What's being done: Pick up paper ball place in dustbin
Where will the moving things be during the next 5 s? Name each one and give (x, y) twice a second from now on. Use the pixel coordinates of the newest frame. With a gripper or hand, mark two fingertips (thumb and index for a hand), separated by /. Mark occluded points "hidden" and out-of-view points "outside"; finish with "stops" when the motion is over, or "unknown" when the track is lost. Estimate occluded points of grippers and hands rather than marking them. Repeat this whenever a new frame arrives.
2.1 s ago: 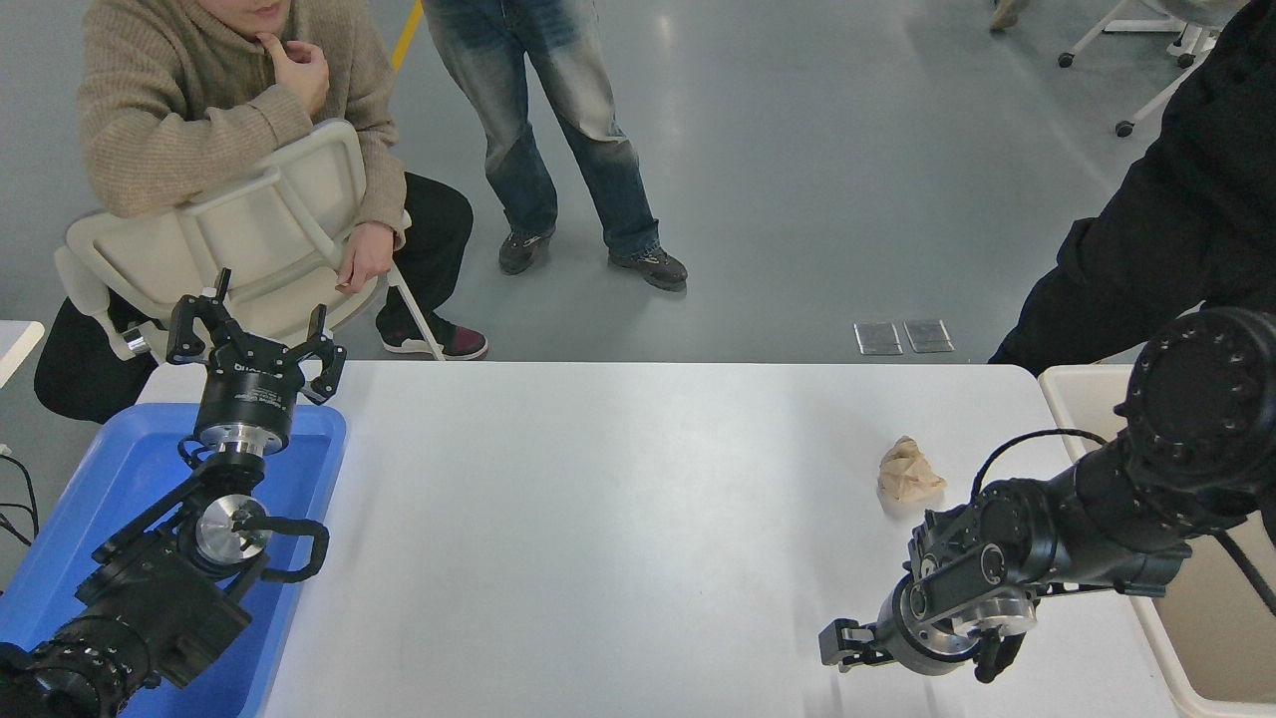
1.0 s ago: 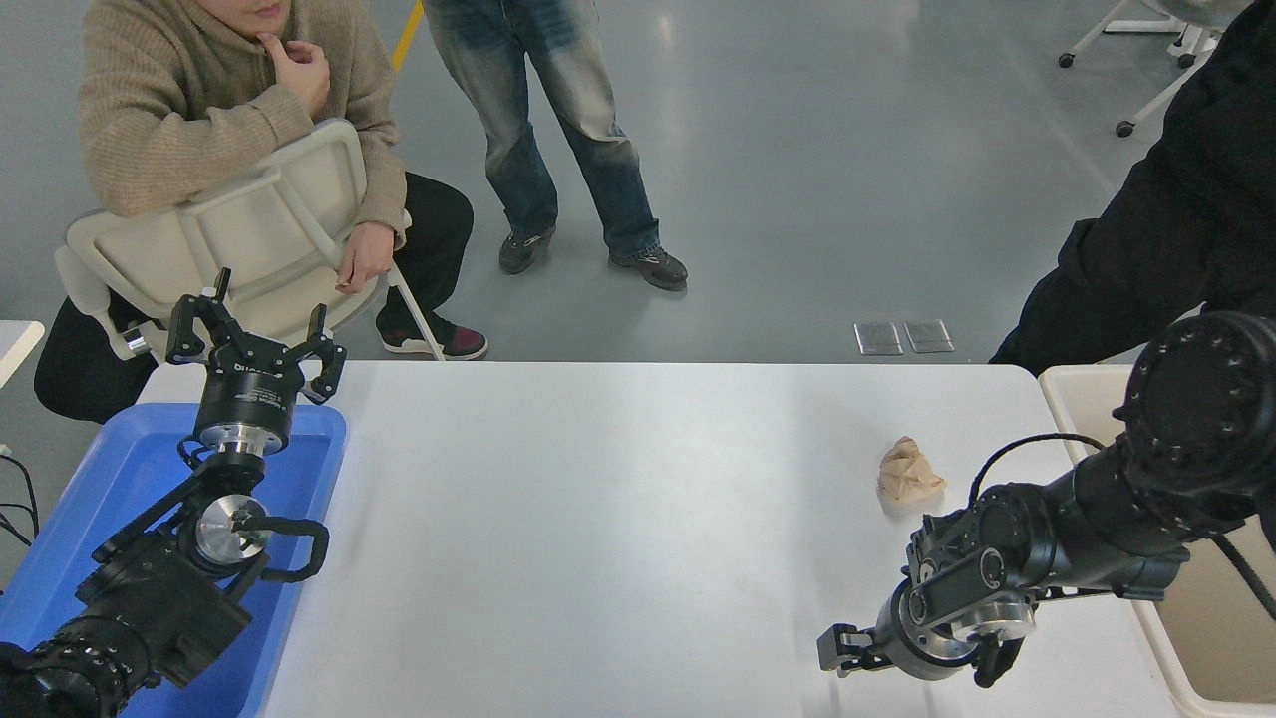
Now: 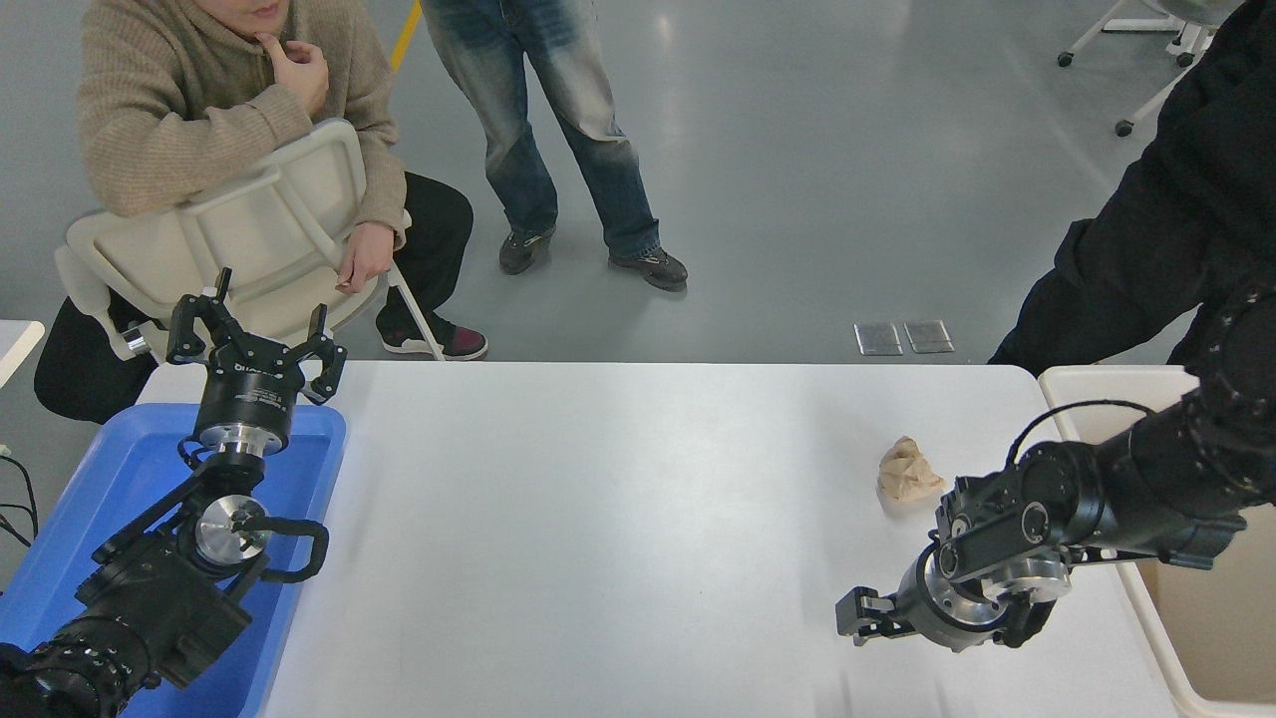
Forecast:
standing person's left hand: outside outside outside outside outside outside outside outside (1041, 9)/(1028, 17) (968, 16)/(956, 30) (950, 34)/(934, 54)
robot's right gripper: (865, 642)/(954, 649) (871, 592)/(970, 597) (876, 425)/(987, 432) (920, 359)/(1037, 370) (920, 366)/(1021, 384) (899, 412)/(982, 426) (880, 452)/(953, 467) (891, 461)/(953, 476) (909, 477)/(909, 477) (907, 484)/(907, 484) (919, 479)/(919, 479)

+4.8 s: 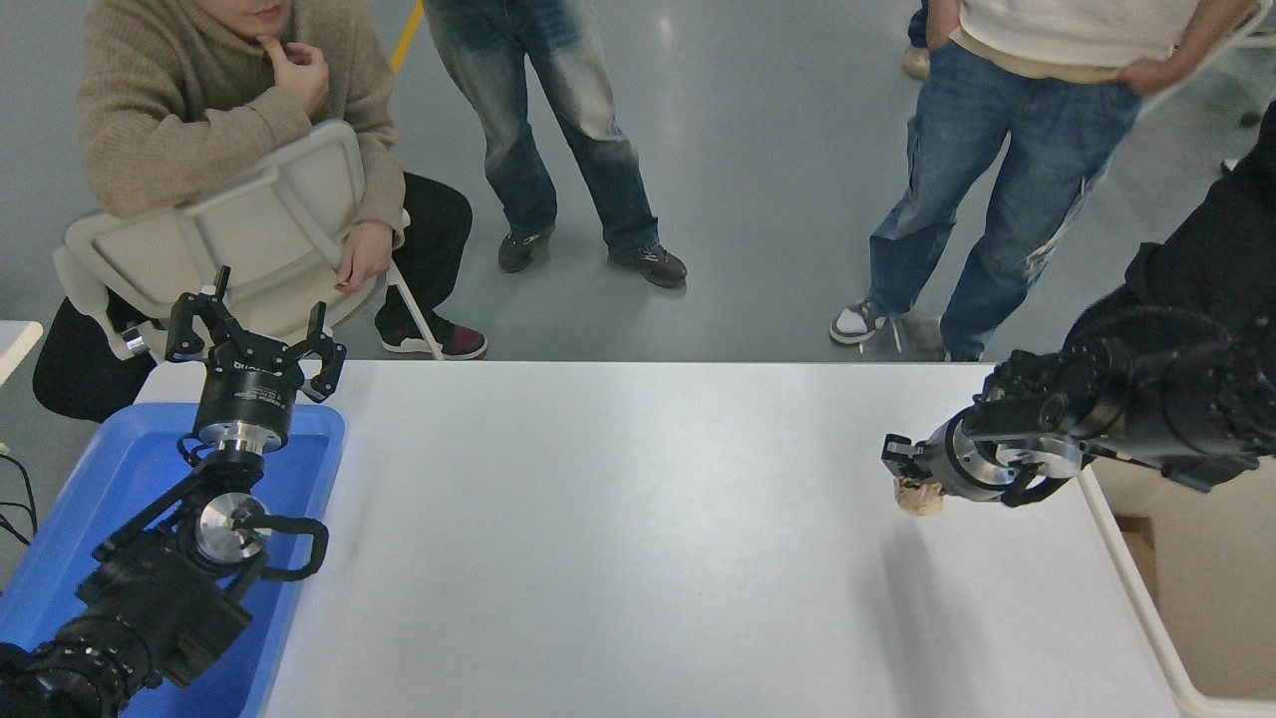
crumpled brown paper ball: (919, 489) (914, 456) (943, 406) (1046, 408) (1197, 461) (1266, 546) hidden hidden hidden hidden hidden
robot's right gripper: (926, 487)/(926, 487) (916, 452)/(916, 452) (936, 401)/(936, 401) (1050, 406)/(1050, 406) (1221, 480)/(1221, 480) outside (1274, 536)/(1274, 536) (1248, 507)/outside (1252, 488)/outside (1223, 467)/outside (1132, 428)/(1228, 470)

